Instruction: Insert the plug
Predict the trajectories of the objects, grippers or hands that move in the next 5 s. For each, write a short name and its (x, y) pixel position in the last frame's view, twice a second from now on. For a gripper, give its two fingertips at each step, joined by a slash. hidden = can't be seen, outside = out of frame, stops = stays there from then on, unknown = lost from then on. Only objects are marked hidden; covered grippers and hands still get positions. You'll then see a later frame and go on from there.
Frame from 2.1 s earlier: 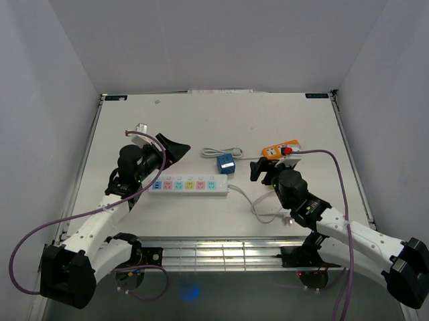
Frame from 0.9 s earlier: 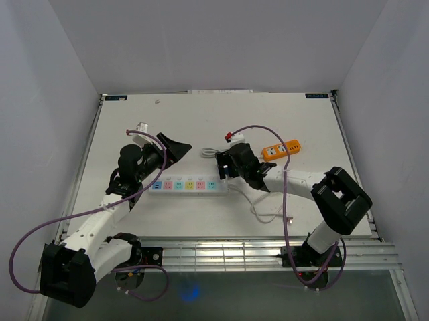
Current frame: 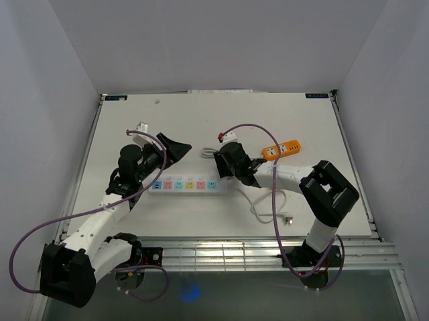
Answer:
blue cube plug adapter: (227, 164) (239, 160) (247, 159) (243, 153) (237, 153) (233, 154) (231, 154) (229, 154) (227, 154) (222, 151) (222, 146)
robot's left gripper: (179, 152)/(190, 146) (188, 154)/(201, 149) (204, 156)/(218, 157) (212, 159)/(230, 164) (218, 156)/(237, 166) (221, 157)/(240, 168) (223, 155)/(243, 165) (222, 153)/(239, 161) (222, 153)/(239, 160) (216, 151)/(234, 156) (211, 150)/(230, 153)
robot's right gripper: (221, 167)/(235, 162) (236, 161)/(250, 160) (245, 161)/(256, 166) (244, 151)/(250, 159) (236, 154)/(241, 162) (234, 152)/(239, 160) (232, 153)/(236, 161) (229, 155)/(233, 164) (230, 154)/(234, 164) (244, 147)/(251, 159) (254, 148)/(269, 158)

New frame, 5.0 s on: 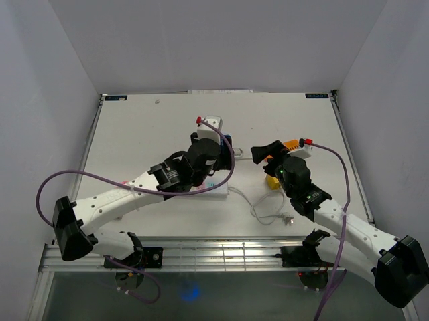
blue cube plug adapter: (222, 146) hidden hidden (173, 172) (169, 174) (165, 175) (171, 178) (193, 183) (207, 183) stops
robot's left gripper: (213, 149)/(232, 152) (203, 168)/(222, 172) (175, 169)/(193, 168) (167, 175)/(183, 176) (162, 179)/(179, 179) (161, 180)/(177, 180) (158, 177)/(175, 177) (185, 183)/(201, 183) (202, 188)/(218, 188) stops
robot's right gripper: (253, 148)/(268, 158) (251, 153)/(270, 158) (246, 158)/(266, 161) (246, 159)/(265, 161) (246, 159)/(265, 162) (228, 168)/(245, 165) (214, 178)/(230, 169) (221, 170)/(239, 162) (238, 160)/(258, 158) stops

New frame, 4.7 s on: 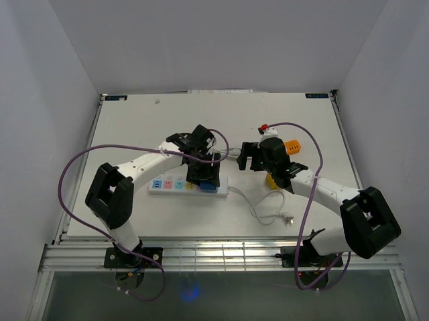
blue cube plug adapter: (208, 183) (209, 183) (210, 183) (211, 182) (213, 181) (214, 180) (215, 179) (216, 178) (216, 178) (217, 176) (219, 174)
white power strip with colored sockets: (188, 186) (188, 186) (188, 186) (190, 185) (192, 184) (192, 183) (193, 182) (194, 182) (195, 181) (196, 179) (198, 176)
robot's left gripper: (202, 185)/(218, 185) (203, 186)/(219, 186) (203, 186)/(219, 186) (204, 185)/(221, 185) (206, 183)/(223, 183) (207, 183)/(224, 183) (208, 183)/(224, 183) (209, 182)/(226, 182) (210, 182)/(226, 182) (211, 181)/(227, 181) (212, 177)/(229, 177)
robot's right gripper: (238, 159)/(257, 158) (238, 160)/(257, 158) (237, 160)/(256, 158) (236, 161)/(255, 159) (240, 163)/(253, 161) (233, 174)/(233, 174) (221, 179)/(221, 179) (218, 179)/(218, 179) (215, 178)/(215, 178) (213, 173)/(213, 173) (215, 170)/(216, 170)

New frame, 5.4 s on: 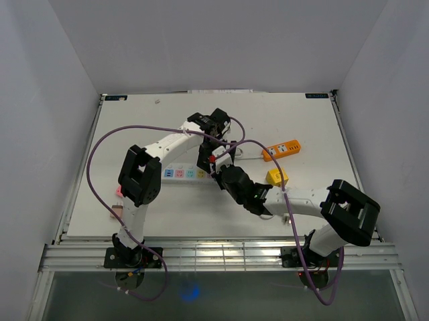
blue cube plug adapter: hidden (223, 171) (223, 169) (225, 166) (226, 164) (225, 164) (225, 162) (229, 161) (229, 163) stops
robot's left gripper: (211, 173)/(232, 174) (216, 160)/(237, 160) (186, 139)/(205, 133) (185, 168)/(201, 162) (187, 159)/(202, 152) (194, 143)/(207, 137) (196, 154)/(209, 148) (195, 156)/(208, 150) (195, 156)/(208, 150) (195, 156)/(207, 150) (197, 153)/(211, 148)
robot's right gripper: (218, 168)/(218, 168) (220, 166)/(220, 166) (220, 165)/(220, 165) (222, 161)/(223, 161) (223, 160)/(223, 160) (223, 159)/(223, 159) (221, 157)/(221, 157) (230, 154)/(230, 154) (230, 158)/(230, 158) stops

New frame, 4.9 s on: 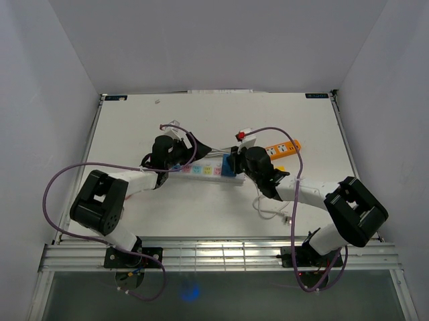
robot's left gripper: (197, 154)/(210, 149) (194, 150)/(208, 146) (194, 153)/(209, 150) (199, 158)/(213, 155) (212, 164)/(220, 163) (213, 163)/(223, 162) (217, 162)/(225, 161) (220, 163)/(225, 163) stops

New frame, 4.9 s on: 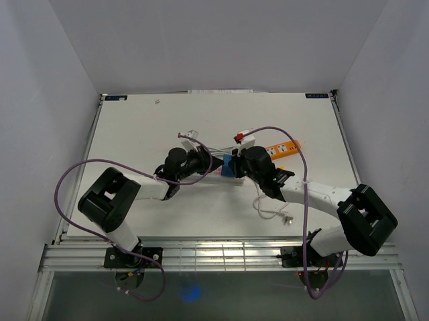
robot's left gripper: (222, 162)/(223, 162) (222, 162)/(222, 162) (221, 166)/(222, 165) (221, 165)/(222, 165) (215, 166)/(225, 165) (206, 157)/(219, 156) (203, 155)/(215, 153) (197, 157)/(211, 154) (198, 158)/(210, 153) (196, 157)/(209, 153) (203, 159)/(213, 156)
robot's right gripper: (229, 163)/(230, 162) (227, 164)/(228, 163) (227, 167)/(228, 167) (226, 165)/(227, 165) (226, 167)/(227, 166) (227, 156)/(228, 156) (234, 163)/(235, 162) (249, 167)/(269, 164) (269, 177)/(291, 176) (267, 178)/(287, 176) (268, 171)/(284, 169)

